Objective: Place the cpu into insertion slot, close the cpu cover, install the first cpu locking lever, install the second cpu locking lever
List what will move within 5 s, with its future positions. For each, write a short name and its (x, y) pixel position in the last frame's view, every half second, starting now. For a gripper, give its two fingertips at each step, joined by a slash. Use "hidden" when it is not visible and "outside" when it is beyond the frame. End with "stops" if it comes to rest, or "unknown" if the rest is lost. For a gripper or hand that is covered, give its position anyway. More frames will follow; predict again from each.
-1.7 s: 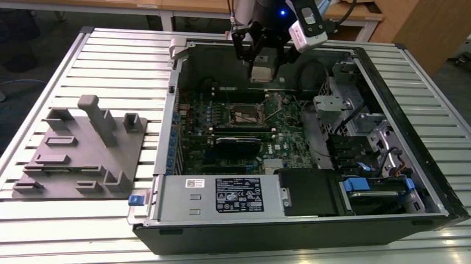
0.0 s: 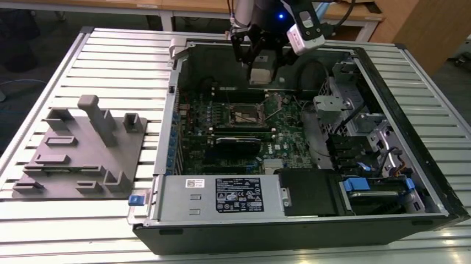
silver square CPU: (261, 76) (260, 78) (259, 80) (258, 81) (257, 83) (256, 84) (256, 86) (254, 87) (251, 89) stops
gripper: (269, 84)/(249, 83) (269, 84)/(249, 83) (268, 85)/(247, 84) (267, 88)/(247, 88) (266, 90)/(246, 90) (266, 91)/(246, 90) (265, 92)/(245, 92) (263, 94)/(243, 94) (260, 95)/(241, 95) stops

